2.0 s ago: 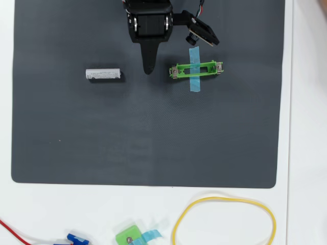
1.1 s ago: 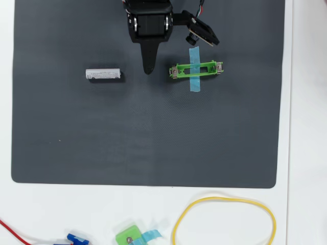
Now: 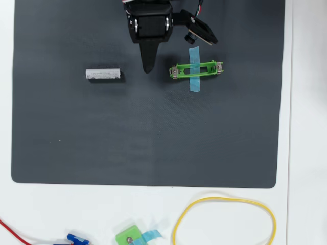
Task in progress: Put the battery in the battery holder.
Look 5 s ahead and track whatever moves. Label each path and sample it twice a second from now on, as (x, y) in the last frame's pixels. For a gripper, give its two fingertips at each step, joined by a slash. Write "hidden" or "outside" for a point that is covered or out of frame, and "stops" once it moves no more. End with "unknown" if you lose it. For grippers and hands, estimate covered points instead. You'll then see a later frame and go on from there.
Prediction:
gripper: (151, 76)/(151, 76) (151, 67)/(151, 67) (151, 67)/(151, 54) (149, 63)/(150, 42) (131, 64)/(135, 43) (129, 62)/(132, 40) (128, 61)/(129, 39) (125, 62)/(125, 41) (122, 62)/(123, 41) (123, 58)/(124, 37) (124, 56)/(125, 35)

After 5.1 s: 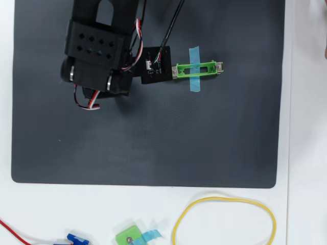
gripper: (123, 56)/(124, 36) (122, 56)/(123, 35) (123, 56)/(124, 37) (122, 58)/(123, 38) (123, 57)/(124, 38) (124, 59)/(125, 40) (125, 57)/(126, 38) (125, 56)/(126, 38) (126, 57)/(126, 53) (124, 64)/(124, 60) (119, 75)/(119, 71)

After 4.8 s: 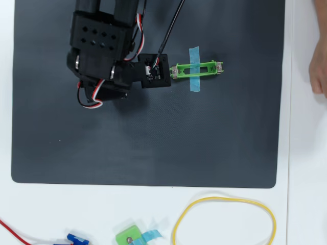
white cylindrical battery: hidden hidden (123, 71) (129, 67) (135, 61) (150, 59) (168, 59) (185, 57) (201, 55) (205, 62) (205, 61)
gripper: (121, 73)/(121, 68) (118, 74)/(119, 70) (142, 64)/(143, 60) (144, 60)/(144, 56) (149, 58)/(149, 53) (162, 52)/(162, 48) (171, 55)/(171, 51) (189, 56)/(188, 51) (205, 55)/(204, 51) (205, 60)/(205, 56) (205, 60)/(205, 56)

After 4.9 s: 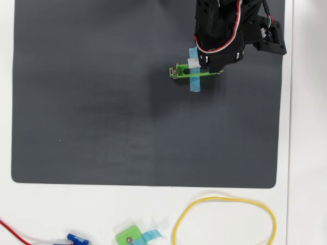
white cylindrical battery: (205, 61) (205, 61) (205, 61) (204, 62) (203, 62) (202, 63) (201, 66) (200, 65) (200, 66) (204, 70) (201, 72)
gripper: (205, 60)/(205, 56) (205, 60)/(205, 56) (205, 60)/(205, 56) (205, 60)/(205, 56) (205, 60)/(205, 56) (201, 63)/(201, 59) (200, 63)/(200, 59) (200, 62)/(200, 58) (201, 64)/(201, 60) (204, 69)/(204, 65) (200, 71)/(200, 67)

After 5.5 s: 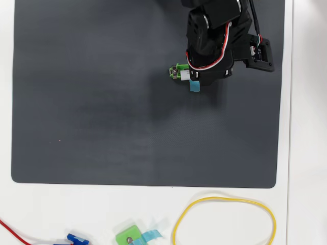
gripper: (198, 72)/(198, 68) (197, 72)/(198, 68) (197, 72)/(197, 68) (196, 70)/(196, 66) (195, 69)/(195, 65) (195, 69)/(195, 65) (192, 65)/(193, 61) stops

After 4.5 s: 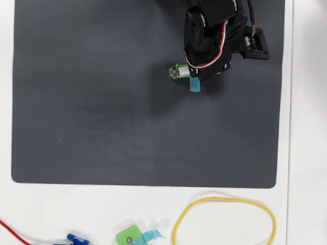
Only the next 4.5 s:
gripper: (193, 65)/(193, 61) (193, 65)/(193, 61) (193, 65)/(193, 61) (193, 65)/(193, 61) (193, 65)/(193, 61) (193, 65)/(193, 61) (192, 65)/(191, 35) (196, 68)/(194, 37) (195, 73)/(195, 68) (194, 73)/(194, 73)

